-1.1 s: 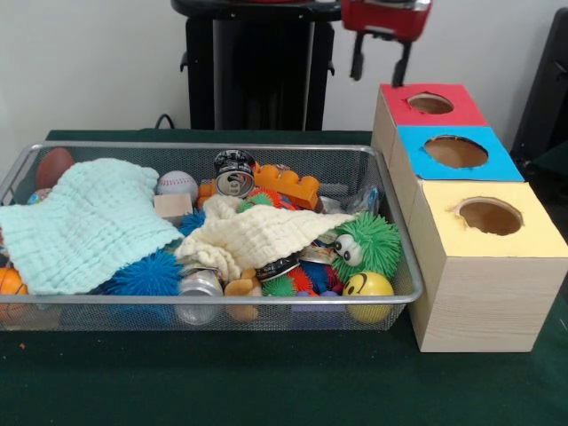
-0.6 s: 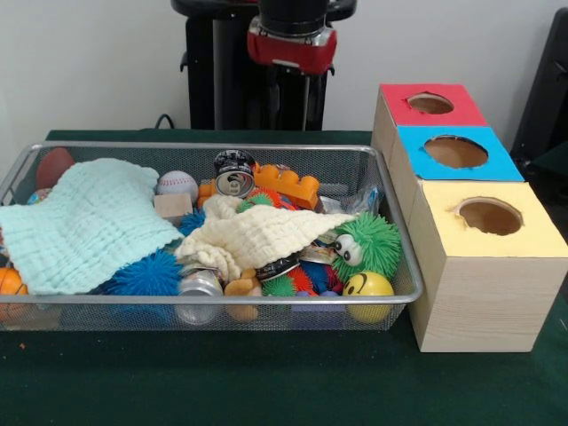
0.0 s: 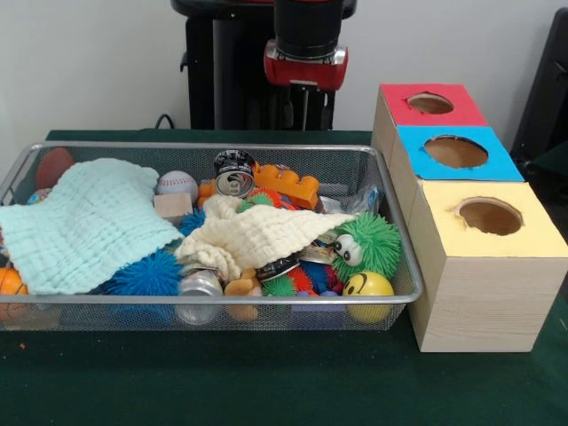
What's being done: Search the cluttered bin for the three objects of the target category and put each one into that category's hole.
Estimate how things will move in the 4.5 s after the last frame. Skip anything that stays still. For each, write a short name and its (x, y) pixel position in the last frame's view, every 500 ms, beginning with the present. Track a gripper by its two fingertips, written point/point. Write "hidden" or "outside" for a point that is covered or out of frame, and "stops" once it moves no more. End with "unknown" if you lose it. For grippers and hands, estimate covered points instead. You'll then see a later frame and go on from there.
gripper: (318, 130)/(289, 128) (327, 151)/(300, 150) (330, 161)/(304, 161) (326, 177)/(299, 178) (323, 187)/(297, 188) (325, 175)/(299, 175) (338, 140)/(310, 139) (341, 135)/(310, 134) (343, 163)/(312, 162) (352, 197)/(319, 195)

